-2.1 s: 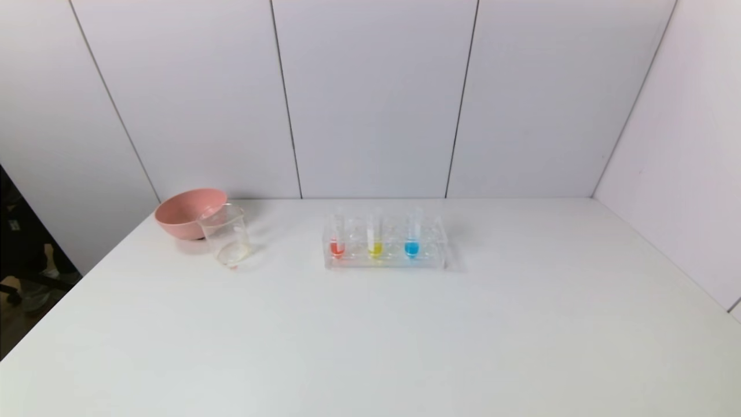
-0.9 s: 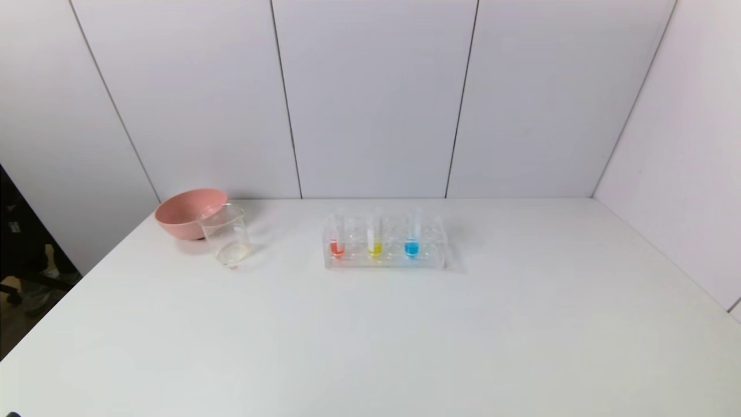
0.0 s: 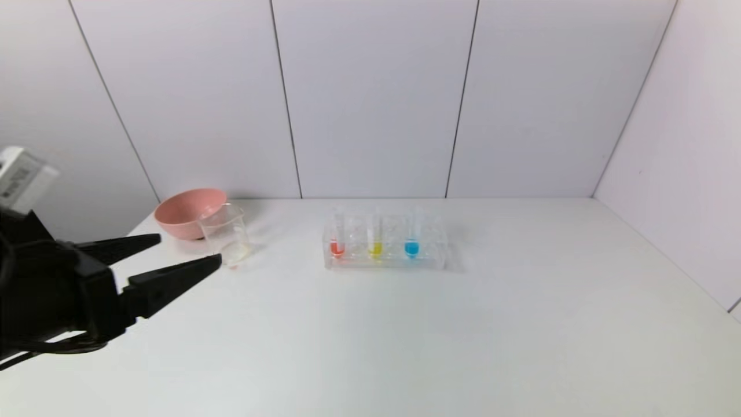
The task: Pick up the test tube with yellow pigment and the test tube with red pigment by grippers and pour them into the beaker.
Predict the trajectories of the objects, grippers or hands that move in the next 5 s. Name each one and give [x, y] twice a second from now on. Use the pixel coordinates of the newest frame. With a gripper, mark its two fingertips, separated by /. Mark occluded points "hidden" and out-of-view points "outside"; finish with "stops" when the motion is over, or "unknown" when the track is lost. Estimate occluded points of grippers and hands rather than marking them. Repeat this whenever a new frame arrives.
test tube with red pigment: [336, 234] [336, 234] [336, 234] hidden hidden hidden hidden hidden [308, 200] [202, 210] [130, 230]
robot's left gripper: [157, 238]/[211, 255] [258, 245]/[319, 254] [292, 237]/[349, 239] [308, 233]/[361, 236] [309, 222]/[358, 224] [318, 220]/[358, 222] [334, 220]/[345, 220] [330, 186]/[342, 186] [308, 185]/[321, 186] [174, 194]/[186, 195] [117, 217]/[127, 220]

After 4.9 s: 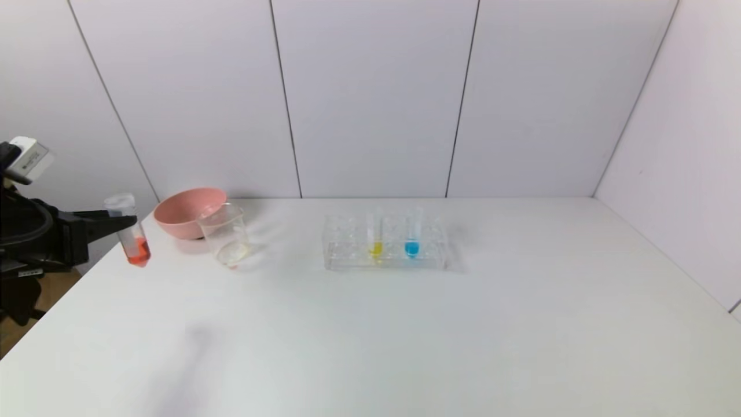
test tube with red pigment: [128, 231] [142, 226] [162, 219] [163, 213] [164, 207] [163, 202] [155, 207] [151, 204] [159, 198] [161, 196] [161, 208]
robot's left gripper: [116, 216]/[126, 219] [135, 210]/[143, 214] [160, 201]/[167, 207] [171, 188]/[177, 195] [173, 191]/[177, 200] [179, 188]/[182, 198] [170, 195]/[172, 205] [165, 193]/[166, 204] [169, 187]/[170, 198] [176, 184]/[175, 195] [176, 183]/[179, 194]

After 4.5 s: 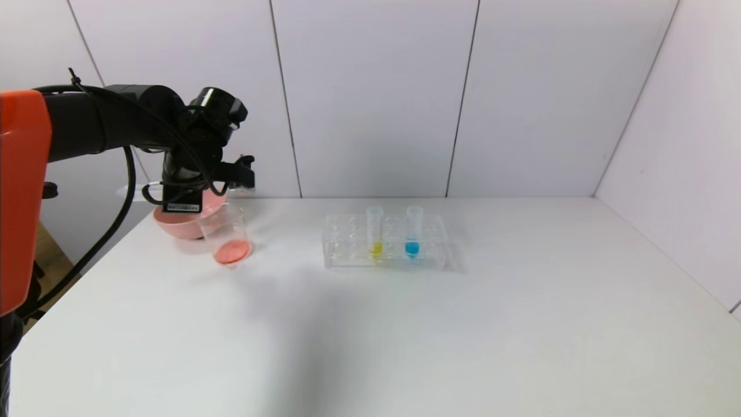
test tube with red pigment: [161, 196] [161, 209] [161, 221] [158, 193] [149, 180] [177, 193] [189, 206] [190, 215] [192, 217] [192, 217] hidden
robot's left gripper: [176, 184]/[176, 195] [176, 183]/[180, 194] [164, 196]/[175, 202] [141, 180]/[155, 181] [140, 170]/[153, 168] [166, 169]/[177, 167] [172, 177]/[186, 175] [154, 173]/[200, 166] [176, 185]/[229, 186] [249, 231]/[290, 257] [311, 236]/[366, 257]

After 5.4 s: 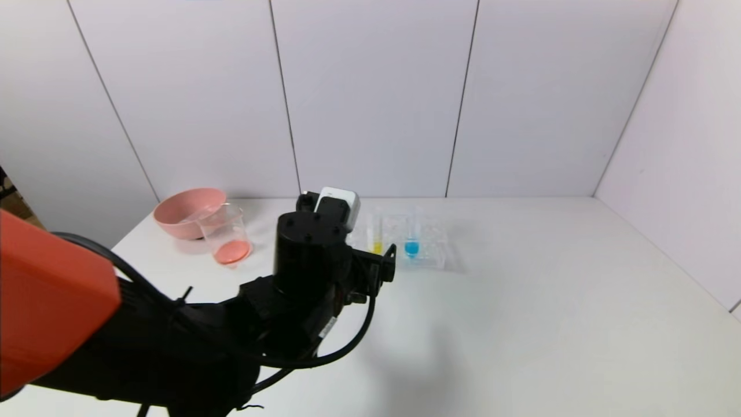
test tube with yellow pigment: [375, 234] hidden hidden hidden hidden hidden hidden [319, 203] [213, 216] [138, 218] [142, 211]
robot's left gripper: [333, 233]/[392, 245] [352, 231]/[406, 237] [349, 213]/[399, 218] [360, 214]/[394, 217] [371, 214]/[382, 215] [371, 191]/[383, 192] [361, 160]/[374, 161] [305, 185]/[317, 188] [196, 197]/[207, 199] [131, 189]/[140, 191] [143, 186]/[151, 190]

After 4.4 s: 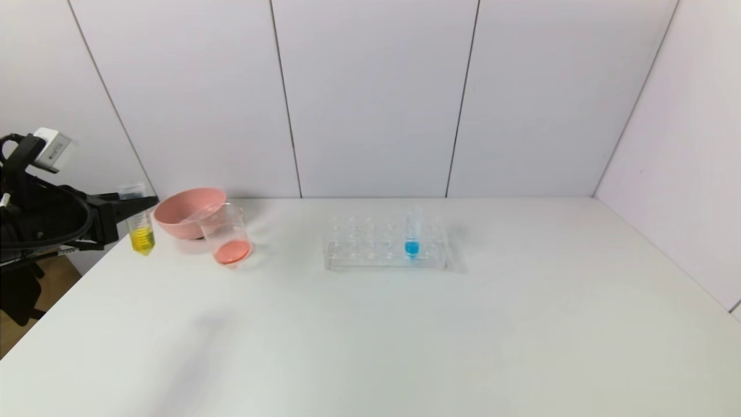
test tube with yellow pigment: [137, 219] [141, 212] [145, 206] [150, 202] [166, 200] [166, 203] [158, 204] [153, 202] [153, 201] [163, 206] [182, 221]
robot's left gripper: [135, 193]/[145, 196] [138, 187]/[146, 190] [157, 186]/[165, 191] [170, 186]/[176, 194] [185, 186]/[189, 196] [188, 193]/[191, 203] [180, 193]/[181, 204] [174, 195]/[175, 207] [174, 194]/[174, 206] [180, 191]/[182, 203] [199, 199]/[209, 206]

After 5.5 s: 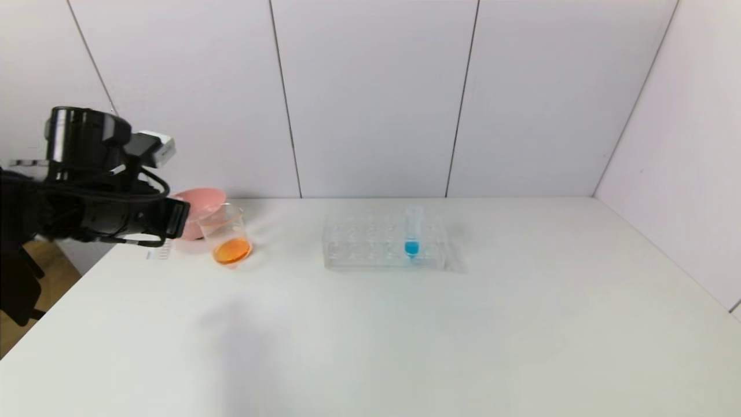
test tube with yellow pigment: [166, 228] [125, 208] [147, 203] [172, 199] [194, 200] [202, 206] stops
robot's left gripper: [159, 211]/[174, 213] [111, 187]/[127, 185] [143, 167]/[156, 165] [167, 165]/[179, 163] [175, 169]/[191, 166] [159, 164]/[205, 157] [173, 143]/[224, 137] [166, 129]/[223, 134] [37, 99]/[129, 112] outside outside

